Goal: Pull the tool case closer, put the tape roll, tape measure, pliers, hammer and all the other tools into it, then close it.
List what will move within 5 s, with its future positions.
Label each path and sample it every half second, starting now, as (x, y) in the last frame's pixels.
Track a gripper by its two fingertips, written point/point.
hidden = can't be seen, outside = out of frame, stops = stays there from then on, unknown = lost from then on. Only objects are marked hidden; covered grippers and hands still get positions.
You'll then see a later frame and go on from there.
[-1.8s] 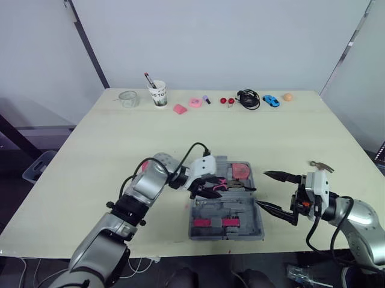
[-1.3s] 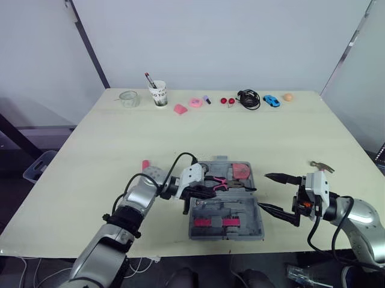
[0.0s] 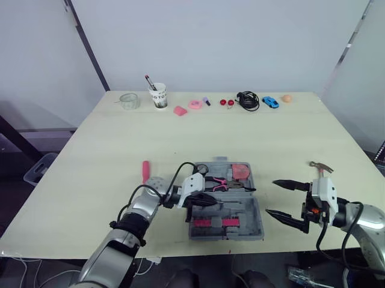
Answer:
pink-handled hammer: (322, 185) (322, 185) (322, 185) (322, 185) (322, 185) (322, 185) (322, 185) (322, 185) (322, 185) (320, 183) (311, 193)
left gripper: (217, 200)/(217, 203) (182, 193)/(189, 197) (141, 197)/(157, 203) (106, 203)/(131, 209) (103, 209)/(127, 213) (120, 185)/(142, 197) (152, 167)/(165, 190) (164, 163)/(175, 189) (176, 158)/(185, 188) (181, 160)/(188, 191) (187, 162)/(193, 195)
right gripper: (265, 210)/(272, 182) (282, 211)/(293, 189) (304, 211)/(322, 197) (325, 212)/(349, 206) (335, 214)/(363, 214) (321, 195)/(347, 193) (308, 177)/(334, 176) (304, 173)/(329, 172) (300, 169)/(325, 168) (310, 168)/(320, 168) (303, 177)/(309, 176)

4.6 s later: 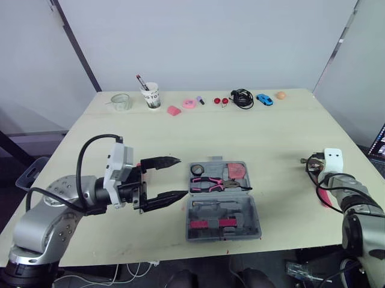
pink-handled hammer: (320, 182) (309, 196) (285, 203) (283, 204) (283, 204) (283, 204) (281, 204) (279, 203) (277, 203) (279, 195) (280, 180)
left gripper: (181, 161)/(188, 192) (188, 163)/(194, 196) (191, 163)/(195, 197) (189, 164)/(193, 199) (183, 164)/(189, 196) (182, 166)/(188, 197) (181, 172)/(187, 204) (181, 177)/(186, 211) (181, 182)/(185, 218) (185, 182)/(188, 217) (188, 179)/(191, 215)
right gripper: (313, 169)/(319, 168) (300, 179)/(306, 178) (276, 186)/(282, 185) (268, 187)/(290, 184) (280, 179)/(298, 170) (280, 193)/(274, 167) (281, 191)/(276, 172) (282, 190)/(277, 178) (283, 188)/(278, 183) (287, 194)/(286, 191) (284, 192)/(286, 189)

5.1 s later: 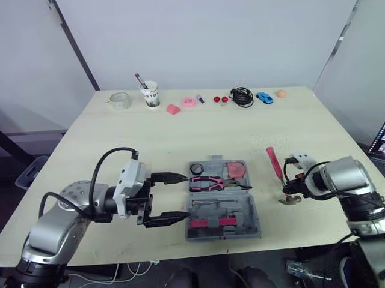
pink-handled hammer: (281, 176) (280, 182) (280, 185) (280, 185) (280, 185) (276, 189) (248, 201) (225, 210) (223, 210) stops
left gripper: (189, 178)/(191, 214) (190, 179)/(192, 214) (190, 179)/(192, 214) (191, 178)/(193, 213) (192, 177)/(193, 213) (188, 181)/(188, 217) (173, 187)/(168, 223) (160, 191)/(152, 228) (161, 189)/(153, 224) stops
right gripper: (283, 191)/(286, 188) (278, 190)/(289, 184) (274, 190)/(290, 184) (272, 192)/(291, 187) (280, 191)/(285, 188) (278, 194)/(282, 192) (254, 204)/(256, 201) (234, 211)/(234, 207) (228, 211)/(228, 207) (223, 212)/(223, 208) (217, 211)/(217, 208)

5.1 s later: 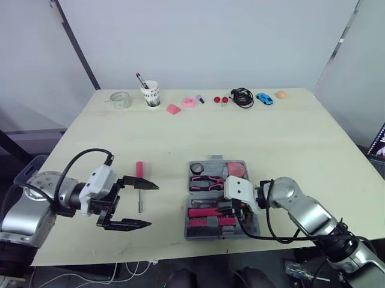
pink-handled screwdriver: (143, 184) (143, 184) (143, 184) (143, 184) (143, 184) (143, 184) (143, 184) (143, 184) (144, 183) (146, 196) (149, 208)
left gripper: (159, 188)/(152, 224) (156, 188)/(153, 221) (153, 187)/(154, 218) (138, 180)/(152, 200) (105, 205)/(129, 211) (103, 203)/(128, 206) (111, 189)/(138, 188) (125, 179)/(152, 177) (136, 179)/(151, 178) (143, 192)/(151, 192) (142, 200)/(157, 199)
right gripper: (216, 211)/(216, 208) (226, 201)/(226, 198) (237, 192)/(237, 189) (279, 186)/(280, 184) (304, 207)/(330, 202) (299, 203)/(322, 195) (268, 202)/(283, 182) (249, 204)/(260, 178) (244, 202)/(255, 175) (244, 204)/(252, 175) (245, 211)/(250, 180)

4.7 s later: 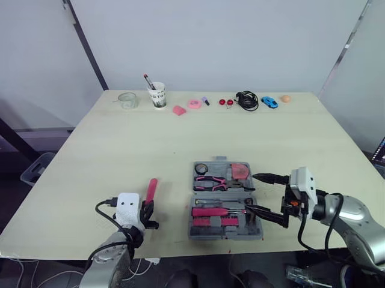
pink-handled screwdriver: (147, 205) (150, 210) (152, 214) (152, 214) (152, 214) (152, 214) (152, 214) (152, 214) (142, 208) (143, 205) (145, 201)
left gripper: (144, 201)/(153, 200) (141, 199)/(160, 198) (140, 192)/(164, 195) (150, 171)/(156, 194) (159, 192)/(138, 217) (162, 201)/(135, 219) (156, 207)/(143, 212) (153, 206)/(146, 209) (141, 203)/(136, 208) (142, 200)/(143, 203) (143, 196)/(149, 199)
right gripper: (244, 206)/(251, 176) (245, 215)/(250, 182) (246, 222)/(249, 188) (246, 219)/(251, 186) (245, 217)/(250, 184) (243, 215)/(247, 181) (244, 215)/(247, 182) (242, 216)/(245, 183) (240, 220)/(244, 188) (242, 216)/(246, 184) (244, 212)/(249, 180)

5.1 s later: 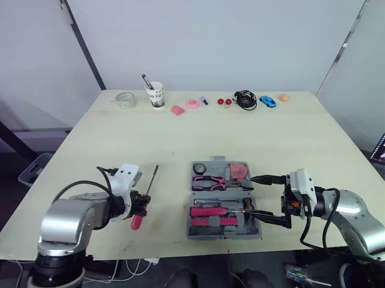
pink-handled screwdriver: (145, 200) (146, 202) (148, 204) (149, 205) (148, 195) (183, 190) (203, 206) (215, 223) (222, 228) stops
left gripper: (143, 196)/(150, 198) (142, 199)/(156, 201) (140, 202)/(162, 203) (144, 203)/(156, 205) (145, 192)/(153, 195) (179, 186)/(183, 194) (201, 203)/(203, 211) (214, 220)/(215, 228) (221, 225)/(223, 232) (224, 225)/(225, 234) (226, 224)/(228, 242)
right gripper: (244, 211)/(249, 179) (245, 210)/(251, 178) (247, 209)/(252, 178) (247, 208)/(253, 177) (246, 207)/(252, 177) (253, 209)/(257, 178) (259, 214)/(262, 182) (265, 221)/(267, 190) (280, 235)/(278, 202) (283, 237)/(280, 203) (283, 238)/(281, 204)

